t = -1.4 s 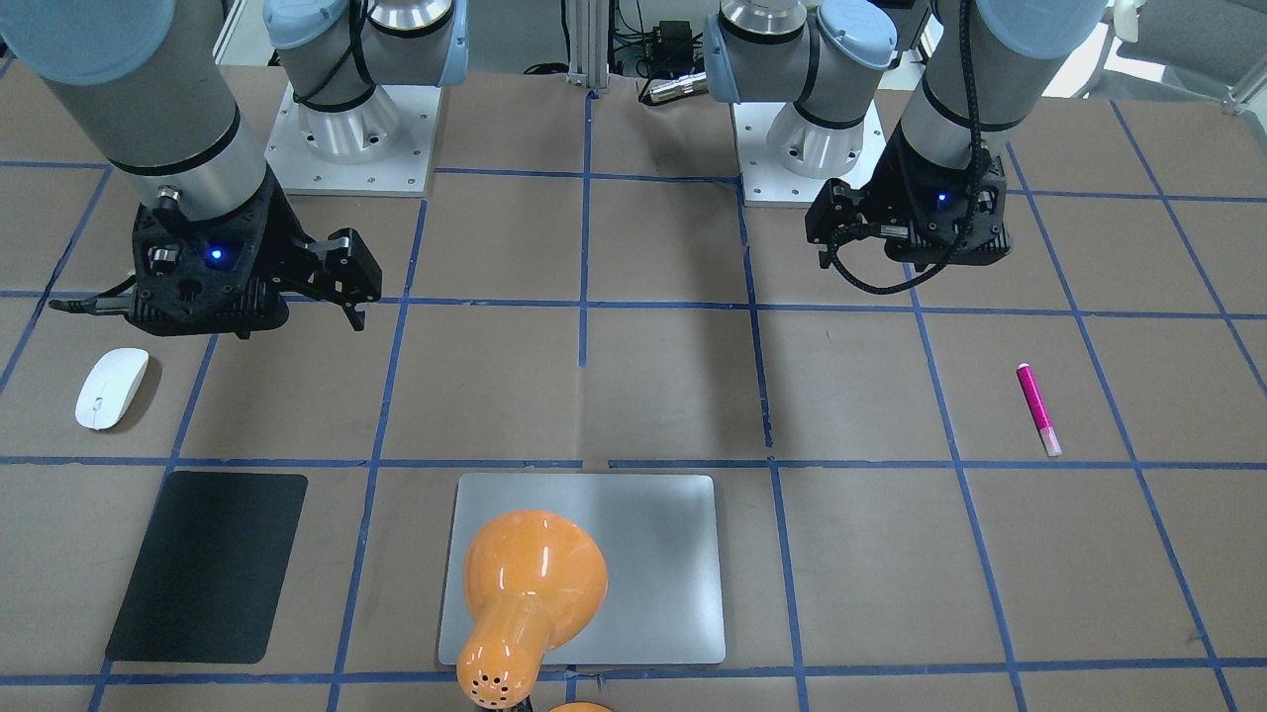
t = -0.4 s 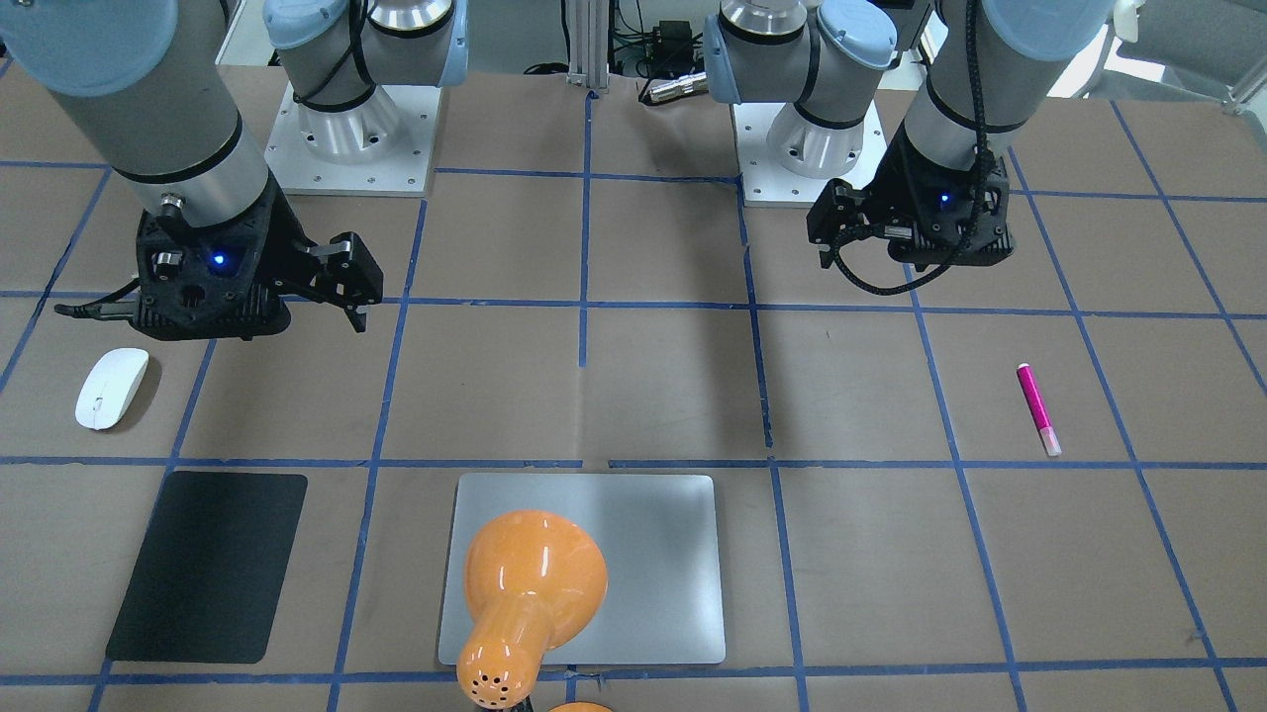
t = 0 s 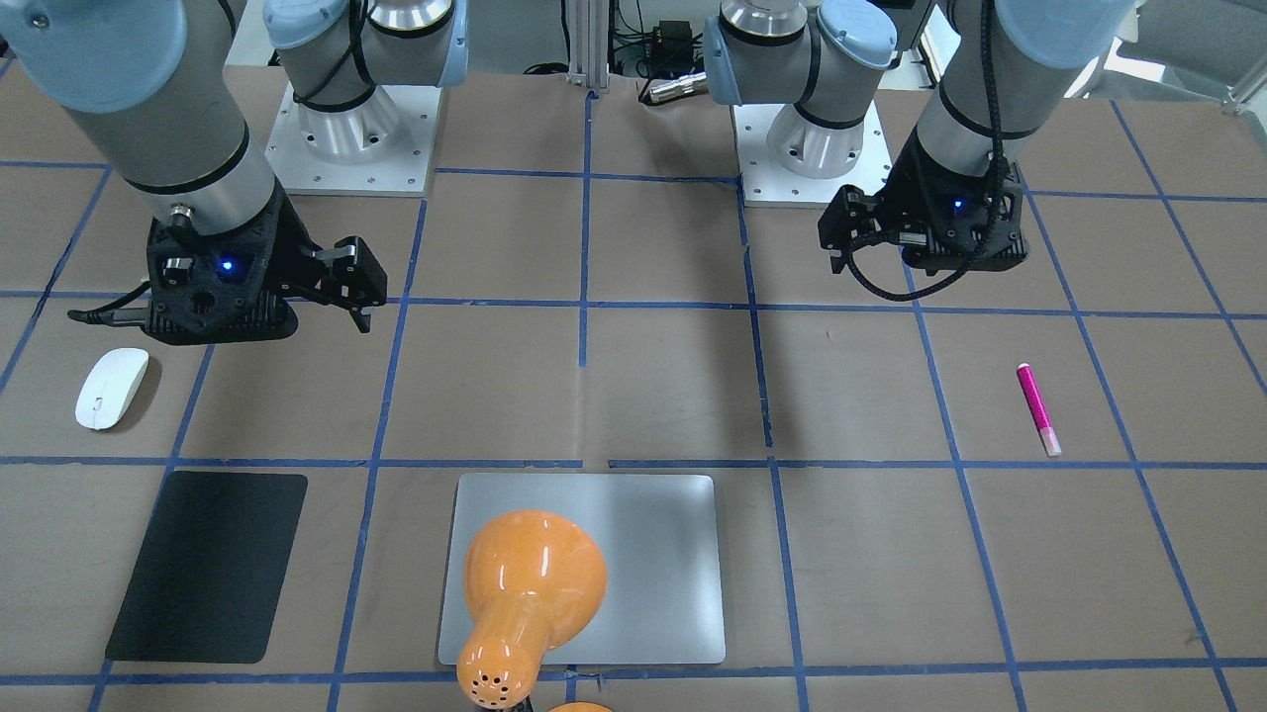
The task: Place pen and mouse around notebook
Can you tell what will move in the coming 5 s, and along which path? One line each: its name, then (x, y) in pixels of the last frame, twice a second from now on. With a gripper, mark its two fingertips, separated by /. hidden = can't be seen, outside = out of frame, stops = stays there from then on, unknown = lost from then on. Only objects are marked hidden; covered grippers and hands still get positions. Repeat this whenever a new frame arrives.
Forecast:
white computer mouse: (111, 388) (111, 388) (111, 388) (111, 388) (111, 388) (111, 388) (111, 388) (110, 388) (106, 396) (113, 450) (121, 505)
robot's left gripper: (924, 271)/(840, 269) (1004, 294)/(926, 302) (1088, 326)/(1018, 336) (1114, 373)/(1047, 380) (1091, 395)/(1028, 403) (1078, 409)/(1018, 414) (1064, 414)/(1018, 417) (1053, 417)/(1019, 419) (1049, 417)/(1024, 418) (1043, 418)/(1032, 418) (1059, 421)/(1048, 422)
robot's right gripper: (363, 324)/(264, 331) (360, 326)/(260, 334) (318, 326)/(219, 329) (165, 356)/(77, 354) (129, 383)/(48, 376) (131, 382)/(58, 372) (147, 381)/(77, 372) (147, 382)/(87, 374) (130, 383)/(84, 376) (83, 398)/(30, 392) (158, 488)/(100, 486)

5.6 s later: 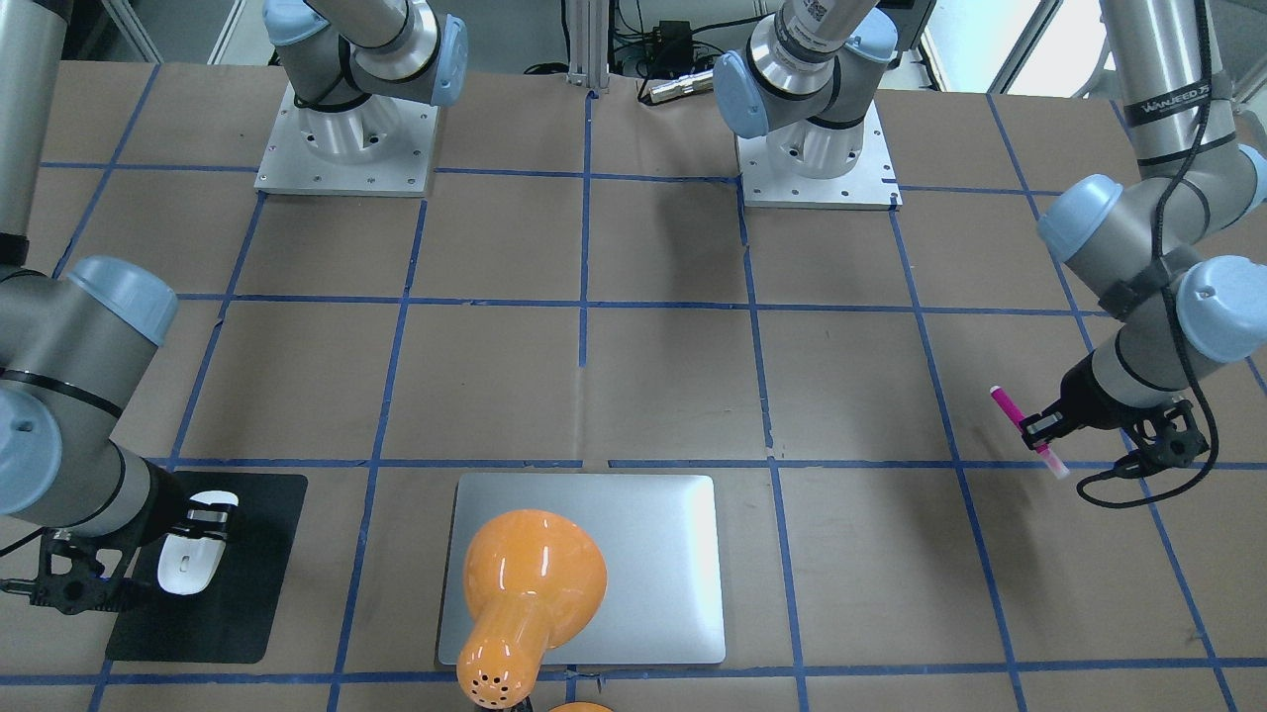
white computer mouse: (196, 544) (227, 555) stops
pink pen: (1027, 431) (907, 448) (799, 435) (691, 419) (623, 409) (597, 404) stops
robot's left gripper: (1035, 438)/(1025, 443) (924, 452)/(916, 459) (781, 442)/(774, 451) (683, 421)/(678, 431) (629, 406)/(626, 416) (602, 399)/(600, 409) (598, 398)/(597, 408) (602, 389)/(597, 417) (656, 394)/(625, 449) (773, 423)/(710, 458) (874, 396)/(793, 414)
robot's right gripper: (231, 531)/(178, 526) (253, 535)/(194, 529) (247, 548)/(168, 538) (241, 525)/(150, 520) (314, 409)/(214, 414) (322, 307)/(219, 313) (304, 294)/(196, 290) (319, 293)/(212, 287) (313, 298)/(208, 292) (314, 300)/(208, 295) (346, 286)/(245, 285)

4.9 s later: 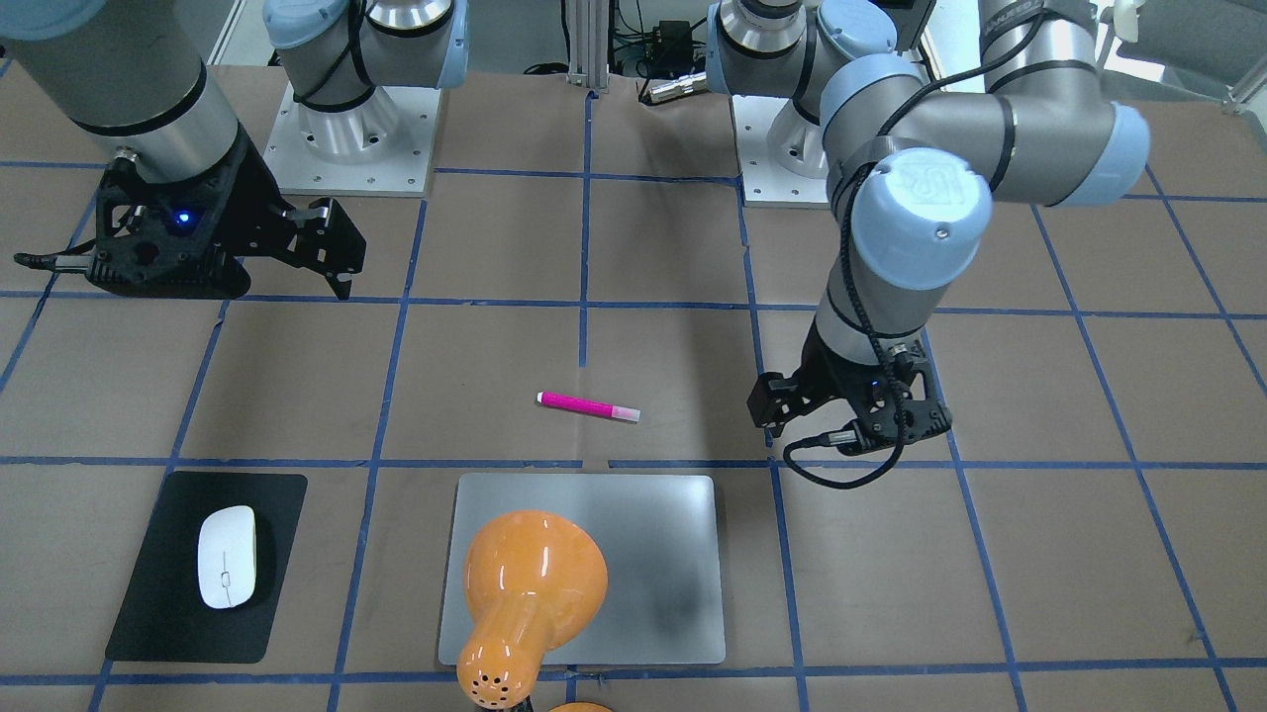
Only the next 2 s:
robot's left gripper: (851, 410)/(772, 431) (918, 340)/(830, 351) (920, 306)/(832, 309) (927, 284)/(837, 278) (928, 278)/(838, 270)

